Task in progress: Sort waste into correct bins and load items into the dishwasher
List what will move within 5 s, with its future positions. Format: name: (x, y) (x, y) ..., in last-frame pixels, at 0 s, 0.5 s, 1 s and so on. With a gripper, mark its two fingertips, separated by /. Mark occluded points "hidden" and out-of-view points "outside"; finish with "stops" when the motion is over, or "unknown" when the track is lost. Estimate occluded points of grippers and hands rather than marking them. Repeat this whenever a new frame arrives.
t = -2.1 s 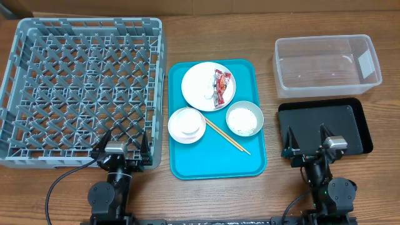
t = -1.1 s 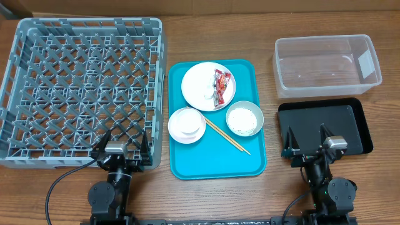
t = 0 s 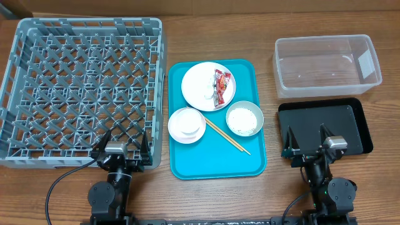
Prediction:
robot's left gripper: (111, 131)/(144, 132) (111, 131)/(144, 132) (111, 131)/(144, 132) (111, 131)/(144, 132) (112, 134)/(144, 133) (108, 130)/(141, 128) (110, 122)/(142, 117) stops
robot's right gripper: (289, 127)/(321, 125) (289, 127)/(321, 125) (289, 127)/(321, 125) (289, 127)/(321, 125) (289, 127)/(320, 126) (292, 127)/(324, 127) (287, 108)/(320, 111) (271, 87)/(300, 92) (225, 85)/(245, 82) (217, 96)/(234, 95) (214, 99)/(230, 99)

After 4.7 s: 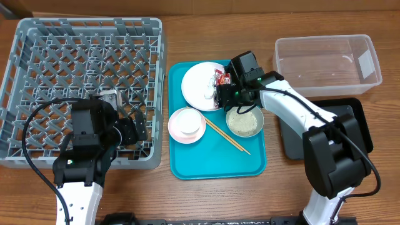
red snack wrapper: (221, 87) (227, 81) (263, 56) (295, 45) (305, 65) (309, 65) (313, 65) (313, 65) (313, 65) (313, 65) hidden
crumpled white napkin: (209, 88) (208, 88) (207, 88) (205, 88) hidden hidden hidden hidden (242, 47) (278, 55) hidden
robot's right gripper: (215, 99)/(232, 99) (210, 103)/(222, 102) (229, 87)/(229, 87) (295, 51)/(300, 53) (253, 56)/(272, 60) (201, 89)/(218, 87) (199, 92)/(210, 92) (206, 94)/(206, 94) (227, 78)/(227, 78) (297, 47)/(297, 47) (291, 54)/(319, 67)

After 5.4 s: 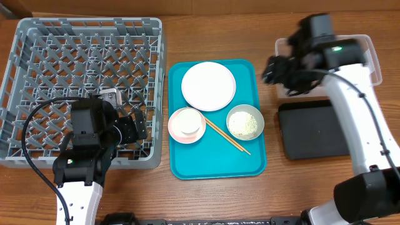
grey bowl: (245, 122) (245, 122) (245, 122) (245, 122) (245, 122) (247, 125) (264, 123) (289, 117) (311, 112) (329, 110) (339, 111)
white rice: (243, 124) (243, 124) (243, 124) (243, 124) (243, 124) (245, 127) (264, 126) (293, 122) (317, 123) (321, 130) (321, 132)
robot's right gripper: (260, 79)/(283, 85) (233, 112)/(254, 115) (224, 117)/(244, 120) (220, 119)/(233, 120) (221, 123)/(228, 124) (227, 124)/(228, 124) (239, 113)/(239, 113) (280, 94)/(280, 94) (311, 102)/(311, 102) (332, 99)/(332, 99) (358, 103)/(358, 103)

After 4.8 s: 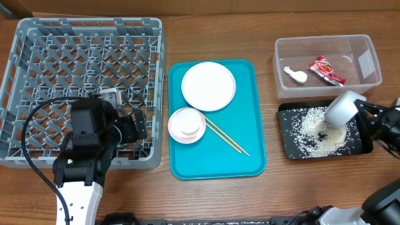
grey bowl: (344, 109) (330, 113) (316, 116) (283, 102) (236, 76) (216, 84) (208, 90) stops
white cup: (188, 122) (188, 122) (188, 122) (188, 122) (188, 122) (188, 122) (188, 122) (188, 122) (188, 122) (196, 128) (224, 72)
robot's left gripper: (112, 120)/(144, 116) (112, 120)/(144, 116) (112, 120)/(144, 116) (112, 120)/(144, 116) (112, 120)/(144, 116) (112, 120)/(144, 116) (112, 120)/(144, 115) (112, 120)/(144, 115) (113, 120)/(144, 115) (113, 120)/(145, 115) (128, 104)/(156, 100)
robot's right gripper: (355, 102)/(355, 102) (350, 98)/(350, 98) (328, 105)/(328, 105) (280, 110)/(280, 110) (229, 79)/(229, 79) (204, 93)/(210, 90) (198, 99)/(223, 89) (195, 115)/(211, 111) (199, 118)/(207, 117) (208, 125)/(208, 125) (238, 73)/(238, 73)

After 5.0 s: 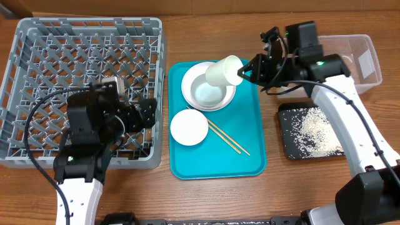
white cup: (224, 72) (208, 76) (209, 74) (200, 81) (201, 80) (185, 75) (156, 83) hidden (102, 128) stops
robot's left gripper: (128, 104)/(156, 100) (170, 71)/(179, 76) (195, 82)/(196, 92) (207, 79)/(210, 90) (208, 79)/(210, 87) (189, 74)/(197, 80) (125, 98)/(143, 94) (81, 133)/(102, 124) (92, 130)/(111, 123) (94, 130)/(112, 123) (85, 129)/(115, 117)
robot's right gripper: (238, 73)/(238, 73) (222, 74)/(222, 74) (222, 72)/(222, 72) (210, 78)/(210, 78) (211, 77)/(211, 77) (223, 82)/(224, 82) (270, 88)/(270, 88) (288, 89)/(288, 89) stops

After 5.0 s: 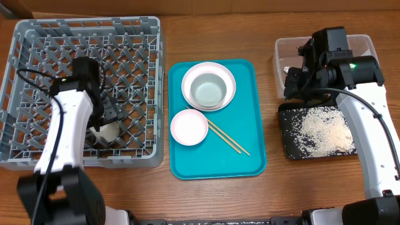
small pink bowl: (189, 128) (189, 128) (189, 128) (189, 129) (171, 104) (146, 78) (118, 69) (108, 69) (103, 81) hidden (102, 83)
robot's left gripper: (85, 129)/(115, 117) (157, 89)/(182, 94) (206, 127)/(221, 138) (203, 136)/(209, 140) (206, 132)/(206, 132) (155, 69)/(155, 69) (120, 65)/(120, 65) (104, 71)/(105, 66) (99, 75)/(107, 69) (165, 62)/(184, 68) (205, 83)/(223, 96)
robot's right gripper: (288, 89)/(288, 89) (303, 90)/(318, 96) (308, 89)/(323, 96) stops

